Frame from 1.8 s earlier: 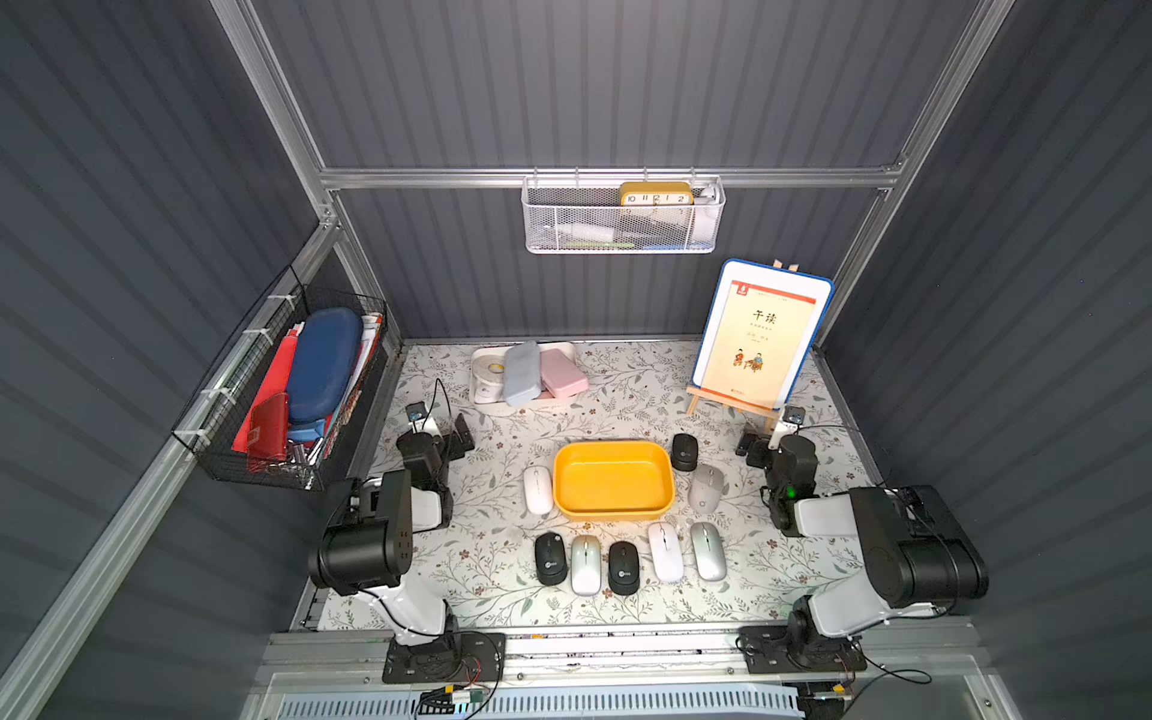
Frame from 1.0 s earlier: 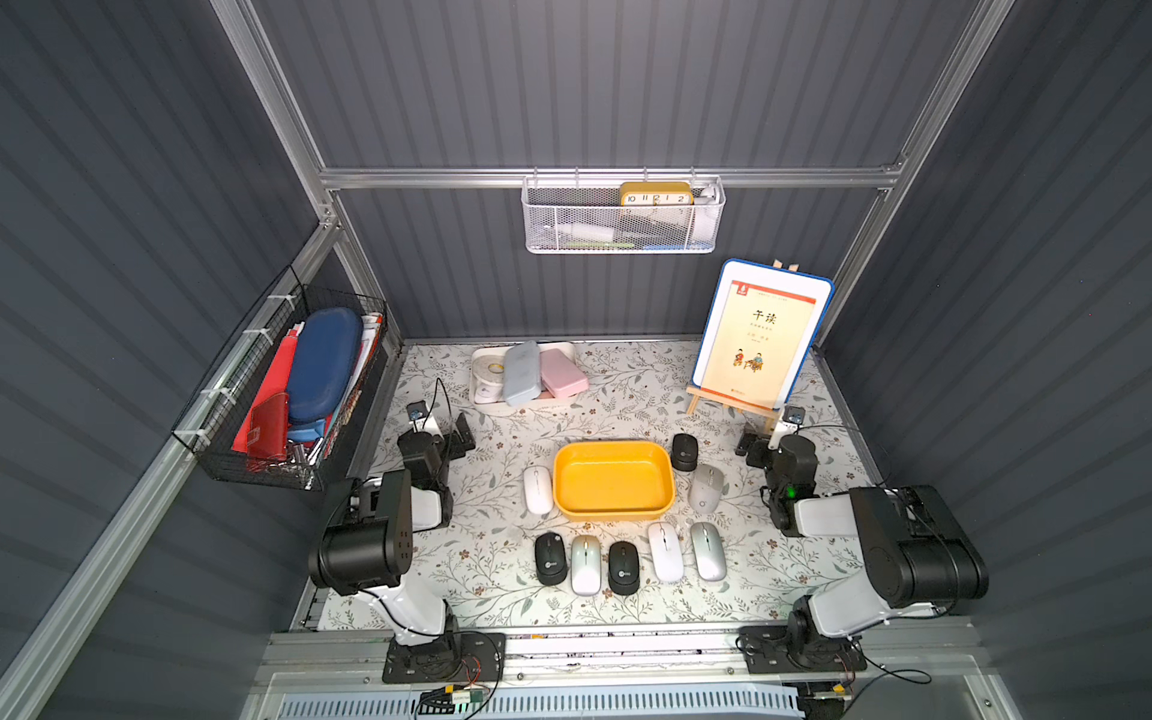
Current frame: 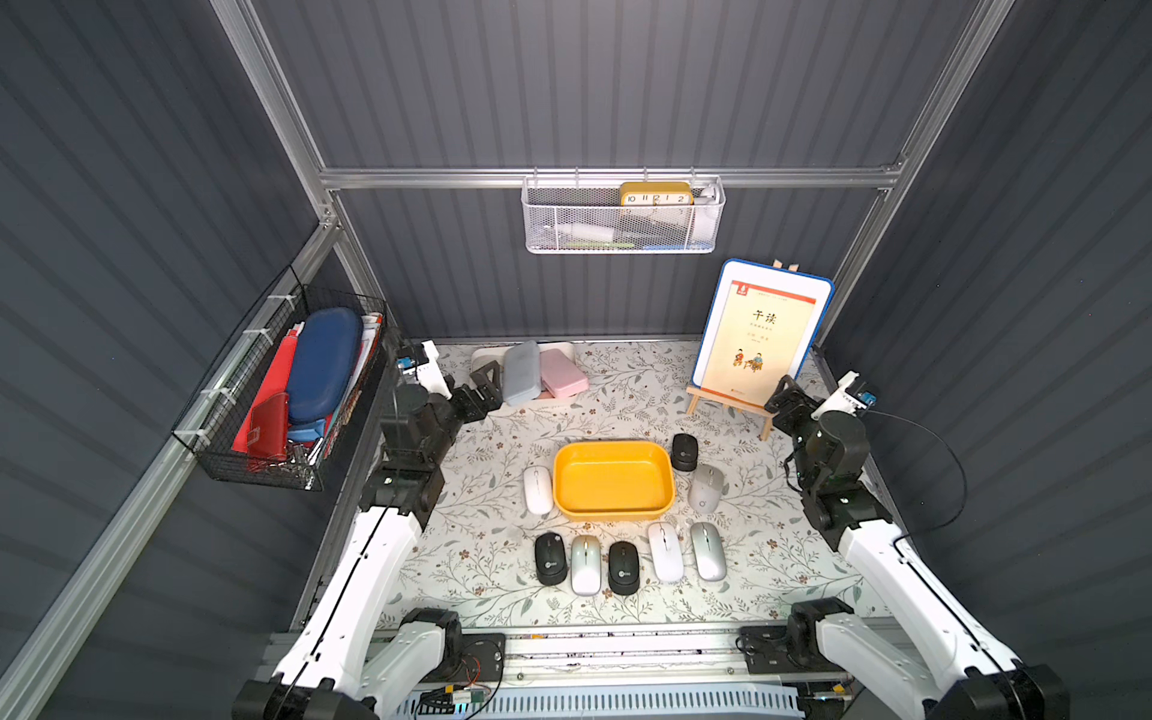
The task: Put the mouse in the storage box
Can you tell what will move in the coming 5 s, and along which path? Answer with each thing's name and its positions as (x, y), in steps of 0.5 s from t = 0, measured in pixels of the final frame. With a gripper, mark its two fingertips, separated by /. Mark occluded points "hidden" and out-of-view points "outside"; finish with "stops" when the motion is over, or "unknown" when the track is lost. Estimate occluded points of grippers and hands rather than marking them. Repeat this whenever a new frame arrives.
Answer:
silver mouse: (707, 551) (707, 551) (707, 551) (707, 551) (707, 551) (711, 552) (713, 553) (714, 549) (713, 538) (688, 498) (652, 471)
robot's left gripper: (455, 378)/(498, 366) (475, 375)/(495, 362) (564, 466)/(588, 454) (622, 489)/(652, 482) (613, 458)/(651, 453) (615, 464)/(653, 459) (614, 464)/(653, 459) (613, 462)/(653, 458) (609, 463)/(650, 458) (560, 449)/(602, 435) (550, 446)/(592, 432)
robot's right gripper: (791, 381)/(826, 403) (755, 412)/(776, 421) (708, 496)/(735, 500) (705, 531)/(740, 537) (693, 539)/(730, 543) (688, 551)/(725, 552) (691, 549)/(724, 550) (694, 548)/(722, 550) (696, 535)/(724, 536) (671, 493)/(700, 492) (630, 464)/(656, 459)

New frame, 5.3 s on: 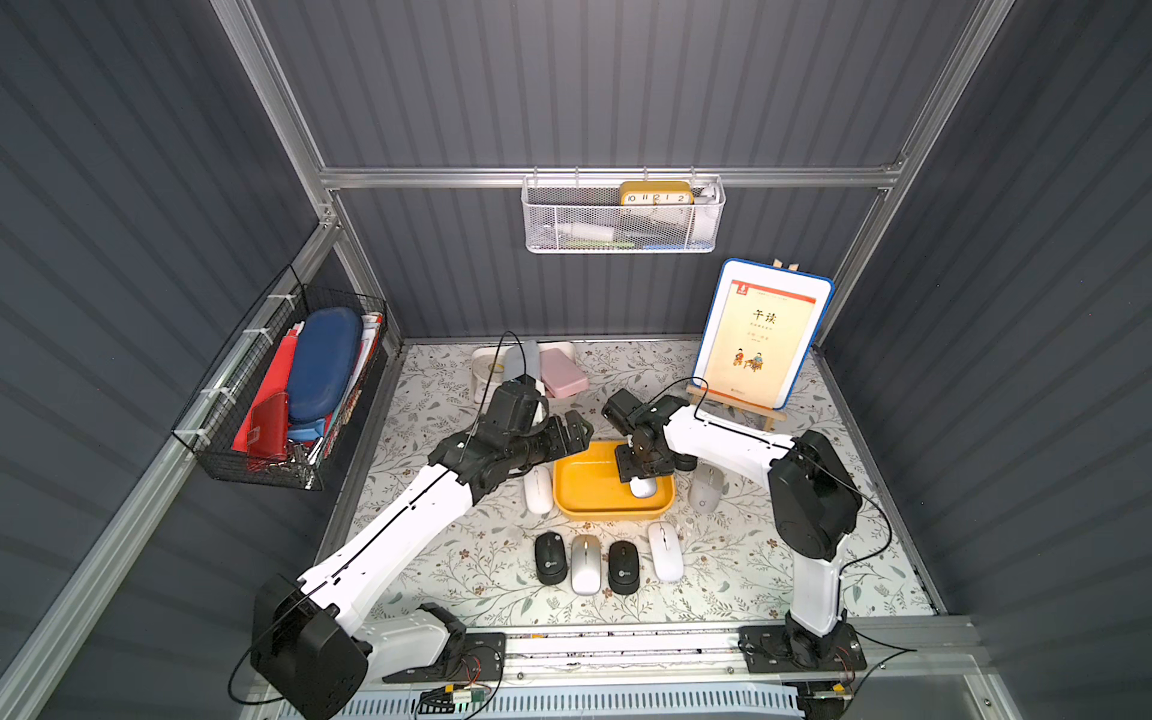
white mouse: (666, 553) (666, 553) (666, 553) (666, 553) (666, 553) (666, 553) (666, 553) (670, 554) (660, 548) (630, 502) (611, 478)
robot's left gripper: (550, 445)/(592, 430) (551, 443)/(592, 429) (552, 443)/(593, 429) (553, 444)/(594, 430) (560, 442)/(599, 430) (599, 480)/(632, 469) (556, 514)/(592, 491) (557, 510)/(594, 486) (560, 494)/(598, 471) (533, 471)/(571, 446) (525, 473)/(564, 449)
robot's right gripper: (625, 472)/(650, 467) (620, 471)/(645, 469) (624, 482)/(649, 480) (621, 480)/(651, 478) (627, 479)/(663, 473) (647, 534)/(685, 527) (641, 542)/(678, 536) (647, 546)/(675, 543) (639, 545)/(667, 540) (600, 483)/(628, 477) (591, 476)/(616, 470)

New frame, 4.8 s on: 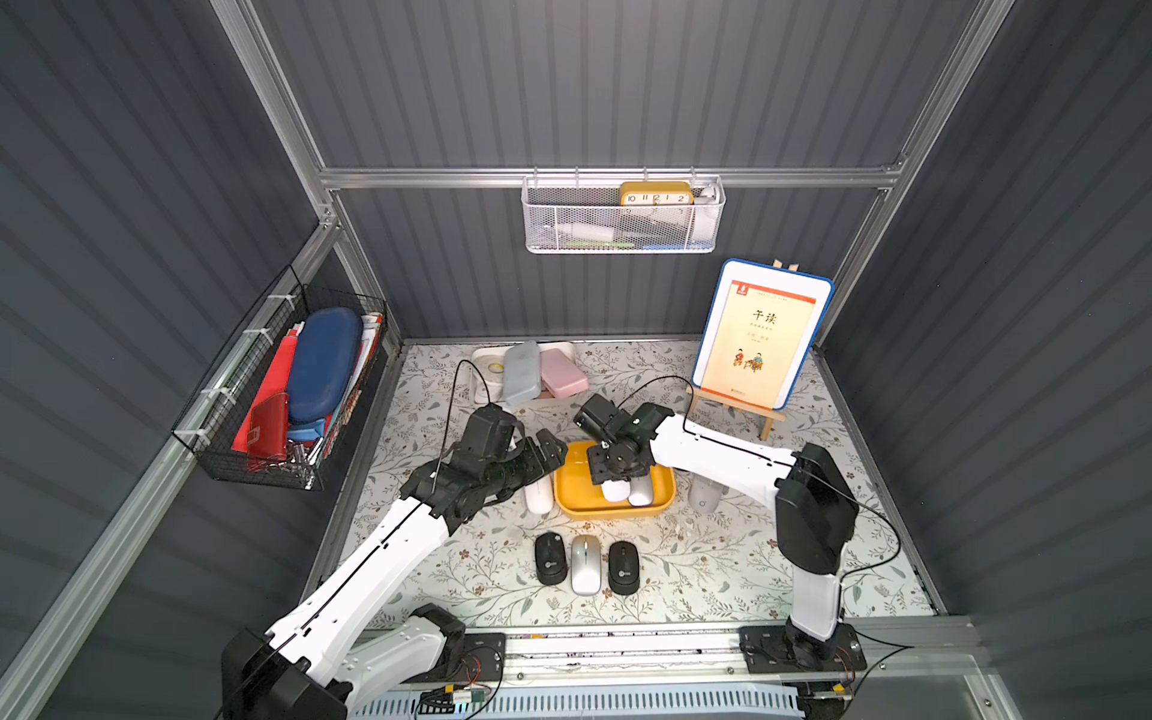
gray mouse: (706, 490) (706, 490) (706, 490) (706, 490) (706, 490) (706, 490) (706, 490) (707, 490) (705, 480) (667, 469) (648, 468)
robot's left gripper: (527, 473)/(565, 448) (525, 473)/(564, 449) (526, 470)/(565, 446) (528, 469)/(566, 445) (568, 470)/(604, 451) (620, 469)/(654, 455) (643, 461)/(678, 450) (636, 463)/(672, 453) (630, 465)/(668, 455) (567, 438)/(603, 420) (566, 449)/(602, 431)
robot's right gripper: (595, 470)/(621, 464) (588, 475)/(613, 471) (586, 475)/(614, 471) (581, 471)/(612, 466) (647, 449)/(681, 449) (689, 467)/(723, 475) (688, 476)/(723, 485) (688, 485)/(716, 493) (692, 481)/(721, 488) (646, 452)/(675, 451) (628, 471)/(656, 467)

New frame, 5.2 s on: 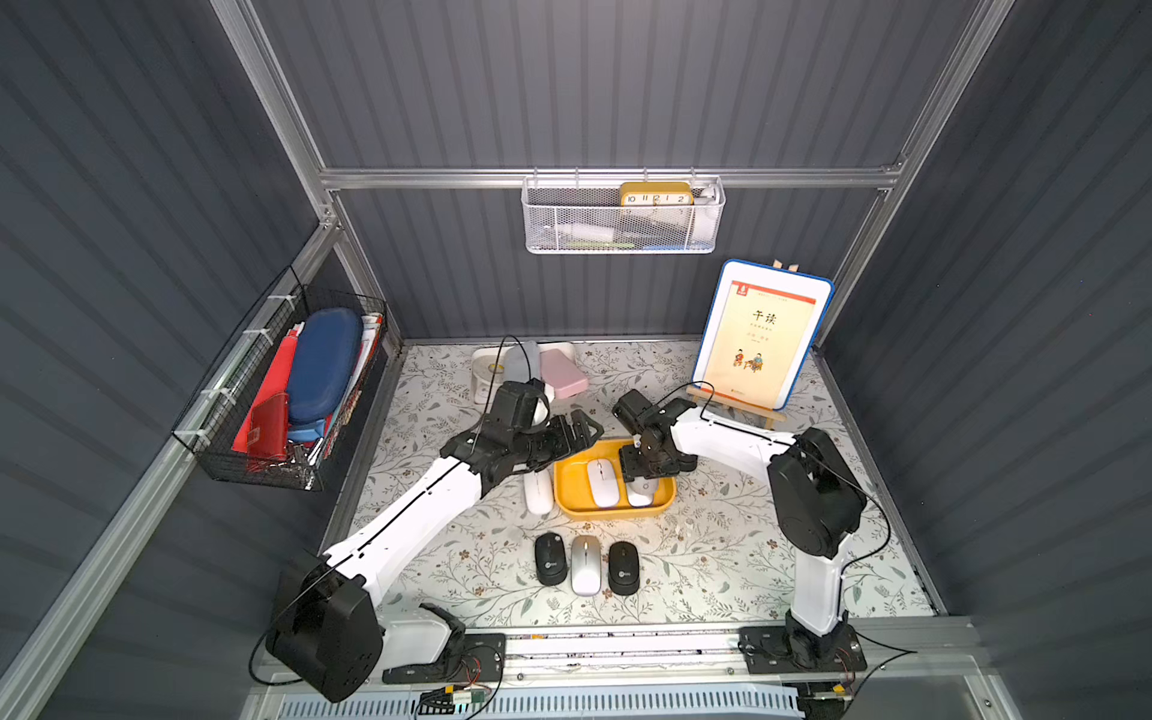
black mouse: (623, 567) (623, 567) (623, 567) (623, 567) (623, 567) (623, 567) (627, 567) (630, 569) (633, 563) (623, 509) (617, 475)
robot's left gripper: (566, 449)/(602, 431) (568, 449)/(603, 432) (569, 450)/(604, 433) (542, 510)/(573, 486) (533, 514)/(566, 487) (532, 514)/(565, 487) (532, 512)/(565, 485) (532, 505)/(566, 478) (533, 500)/(567, 474) stops
robot's right gripper: (626, 472)/(654, 468) (626, 473)/(659, 468) (620, 474)/(655, 465) (626, 552)/(664, 542) (601, 566)/(640, 557) (604, 571)/(641, 564) (605, 567)/(636, 561) (608, 567)/(637, 562) (615, 570)/(644, 564) (604, 509)/(634, 503) (602, 474)/(629, 468)

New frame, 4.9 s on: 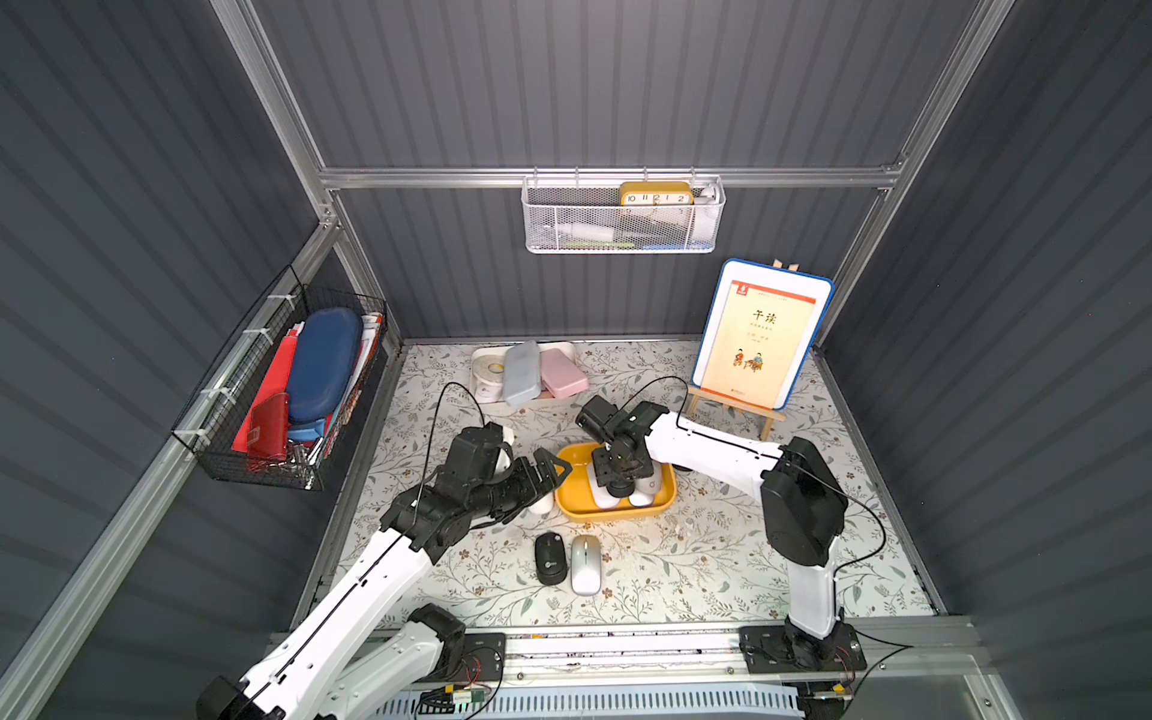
black mouse: (551, 558) (551, 558) (551, 558) (551, 558) (551, 558) (551, 558) (550, 559) (551, 550) (554, 535) (548, 544) (568, 505)
robot's left gripper: (534, 494)/(569, 469) (532, 496)/(568, 470) (529, 499)/(565, 471) (515, 554)/(548, 529) (526, 565)/(567, 546) (526, 571)/(567, 557) (530, 573)/(568, 560) (536, 572)/(566, 564) (541, 545)/(571, 536) (547, 531)/(578, 524) (546, 522)/(578, 513)
robot's right gripper: (602, 473)/(629, 467) (595, 475)/(624, 467) (596, 467)/(626, 459) (631, 464)/(665, 458) (636, 529)/(661, 520) (638, 535)/(664, 528) (636, 535)/(663, 528) (636, 530)/(664, 523) (636, 530)/(664, 523) (648, 517)/(678, 511) (650, 520)/(680, 515)

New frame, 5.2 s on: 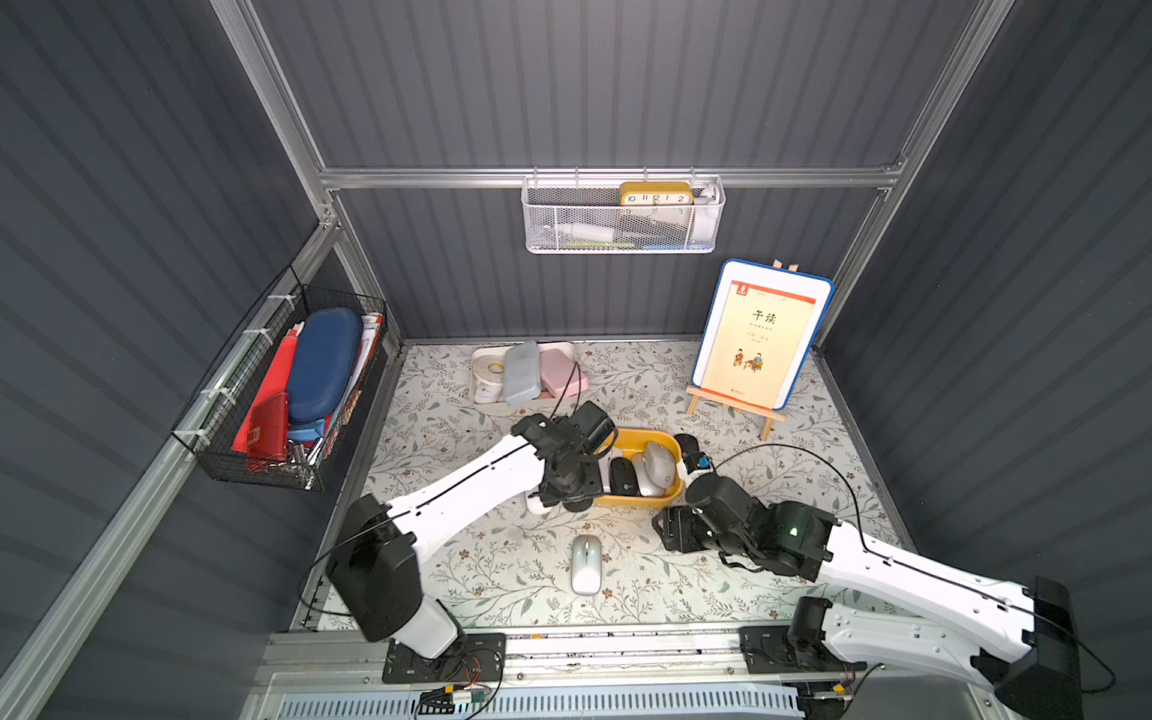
black mouse: (576, 488) (575, 452) (583, 448) (595, 456) (597, 454) (610, 456) (610, 466) (605, 467) stops
robot's left gripper: (562, 496)/(593, 490) (565, 454)/(593, 452) (570, 451)/(598, 452) (586, 461)/(615, 462) (585, 456)/(614, 456) (600, 465)/(628, 465) (601, 475)/(635, 475) (598, 465)/(641, 465) (546, 476)/(592, 469) (524, 494)/(566, 484) (528, 491)/(563, 484)
robot's right gripper: (653, 520)/(683, 515) (676, 510)/(707, 509) (675, 510)/(706, 509) (675, 514)/(705, 513) (671, 514)/(701, 513) (678, 513)/(707, 513) (679, 514)/(708, 514) (678, 516)/(708, 516) (672, 517)/(701, 516) (656, 511)/(685, 508) (658, 512)/(687, 509)

